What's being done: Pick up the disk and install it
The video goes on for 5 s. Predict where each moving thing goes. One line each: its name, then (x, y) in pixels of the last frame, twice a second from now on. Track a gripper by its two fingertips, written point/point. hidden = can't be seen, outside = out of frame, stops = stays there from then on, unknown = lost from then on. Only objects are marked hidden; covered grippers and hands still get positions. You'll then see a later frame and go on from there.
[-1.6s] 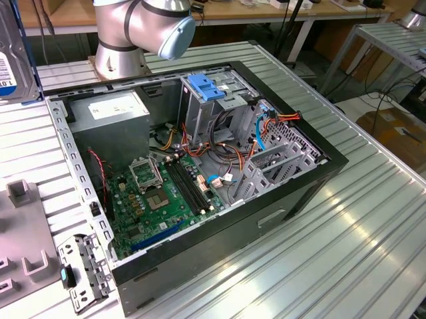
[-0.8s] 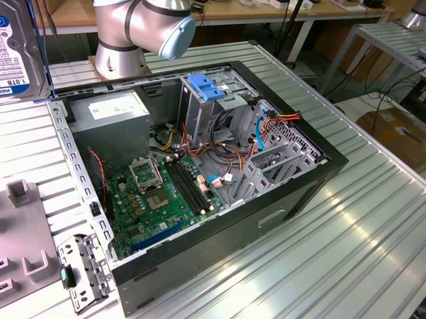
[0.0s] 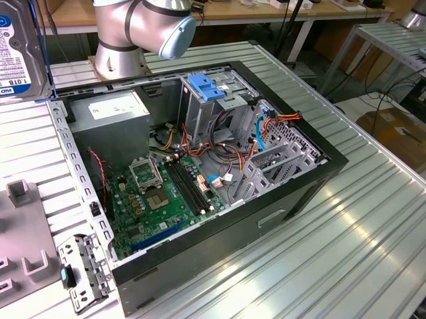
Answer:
hard disk in blue caddy: (0, 47) (0, 46) (1, 46) (5, 45) (11, 44) (15, 44) (15, 44) (16, 44) (17, 45) stops

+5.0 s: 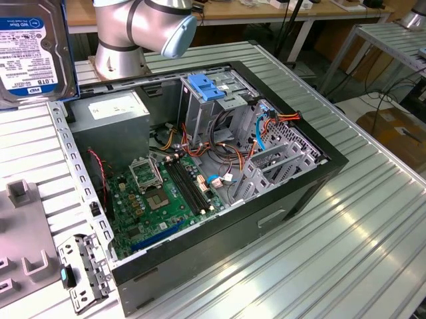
hard disk in blue caddy: (19, 47) (39, 45) (52, 44) (55, 44) (55, 44) (56, 44) (65, 46) (74, 49) (84, 52) (91, 59) (105, 62)
gripper: outside outside/(3, 32) (14, 19)/(19, 30) (17, 19)/(21, 30) (17, 19)/(21, 30) (17, 19)/(21, 30) (29, 23)/(34, 35) (43, 24)/(48, 35) (53, 29)/(58, 41) (59, 37)/(65, 49) (72, 40)/(79, 52)

